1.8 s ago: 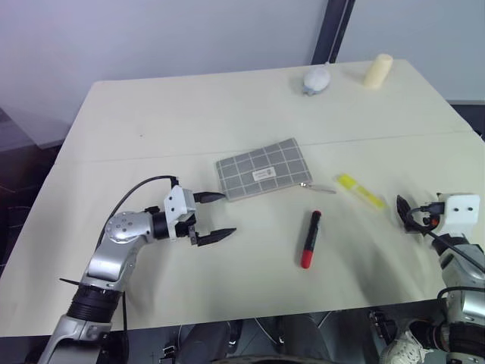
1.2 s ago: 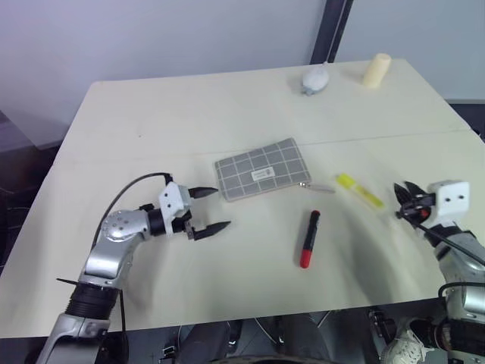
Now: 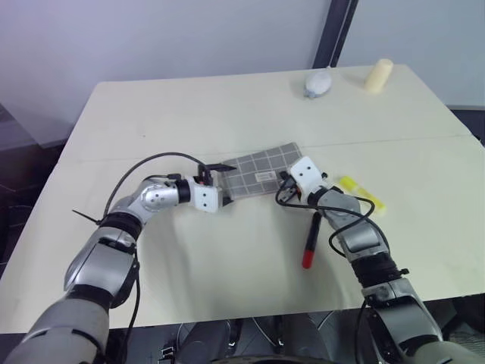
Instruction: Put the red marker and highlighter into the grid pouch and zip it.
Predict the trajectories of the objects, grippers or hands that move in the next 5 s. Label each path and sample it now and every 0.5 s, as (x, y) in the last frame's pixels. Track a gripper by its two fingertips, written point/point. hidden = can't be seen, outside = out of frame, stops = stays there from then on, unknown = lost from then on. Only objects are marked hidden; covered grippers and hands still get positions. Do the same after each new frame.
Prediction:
gray grid pouch: (264, 171) (263, 166) (267, 168) (266, 166) (264, 162) (272, 162) (276, 163) (278, 165) (279, 166) (278, 165) (282, 166)
yellow highlighter: (361, 192) (361, 192) hidden (361, 192) (361, 192) (361, 192) (361, 192) (361, 192) (361, 192) (346, 180) (333, 196)
left gripper: (237, 168)/(234, 199) (240, 177)/(238, 187) (242, 181)/(239, 187) (242, 180)/(240, 186) (242, 178)/(241, 185) (248, 176)/(246, 183) (251, 176)/(248, 183) (253, 177)/(250, 184) (255, 177)/(251, 184) stops
right gripper: (280, 172)/(289, 167) (278, 172)/(288, 165) (297, 185)/(323, 165) (300, 189)/(315, 180) (290, 180)/(295, 178) (243, 191)/(249, 184) (266, 199)/(280, 181) (332, 195)/(356, 190) (357, 208)/(386, 199) (351, 199)/(364, 193) (339, 215)/(352, 206)

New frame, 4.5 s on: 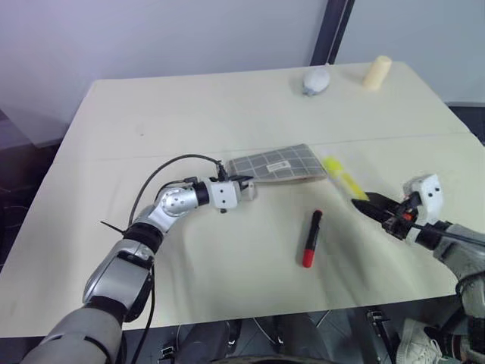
gray grid pouch: (278, 165) (282, 166) (283, 167) (285, 165) (286, 167) (288, 177) (289, 181) (283, 171) (282, 168) (283, 168) (286, 170)
yellow highlighter: (346, 180) (333, 196) (333, 205) (333, 196) (330, 196) (314, 195) (292, 191) hidden hidden hidden hidden
red and black marker: (311, 239) (311, 239) (311, 239) (311, 239) (311, 239) (311, 239) (311, 239) (311, 239) (311, 239) (312, 227) (308, 195)
left gripper: (254, 177)/(251, 184) (258, 176)/(253, 183) (258, 175)/(255, 182) (259, 174)/(255, 182) (260, 174)/(256, 182) (265, 179)/(260, 186) (265, 179)/(260, 187) (254, 168)/(250, 177) (254, 171)/(250, 179) (256, 169)/(252, 177) (259, 171)/(255, 179)
right gripper: (351, 199)/(364, 193) (339, 215)/(352, 206) (342, 221)/(353, 212) (341, 214)/(352, 205) (338, 213)/(349, 203) (321, 208)/(328, 196) (299, 199)/(307, 180) (303, 199)/(324, 165) (301, 234)/(327, 231) (306, 228)/(314, 224) (305, 197)/(312, 192)

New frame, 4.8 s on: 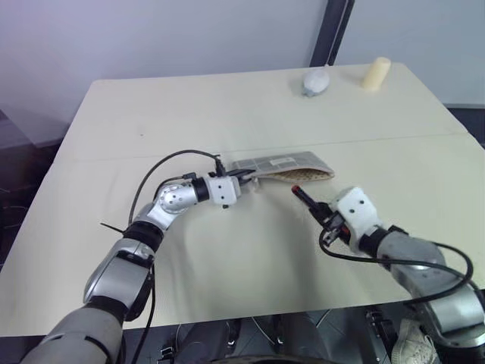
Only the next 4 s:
gray grid pouch: (283, 168) (289, 174) (295, 181) (297, 181) (300, 181) (303, 181) (302, 182) (297, 185) (292, 187)
red and black marker: (314, 206) (297, 179) hidden hidden hidden hidden hidden hidden hidden
left gripper: (256, 170)/(252, 178) (264, 173)/(259, 181) (270, 177)/(265, 186) (272, 181)/(268, 190) (274, 181)/(270, 189) (276, 179)/(272, 186) (269, 172)/(267, 183) (246, 158)/(252, 179) (223, 145)/(237, 174)
right gripper: (309, 209)/(318, 202) (299, 180)/(303, 177) (280, 183)/(290, 178) (278, 214)/(294, 193) (271, 216)/(285, 196) (261, 199)/(267, 190) (271, 197)/(277, 190) (306, 213)/(321, 200) (341, 229)/(365, 210)

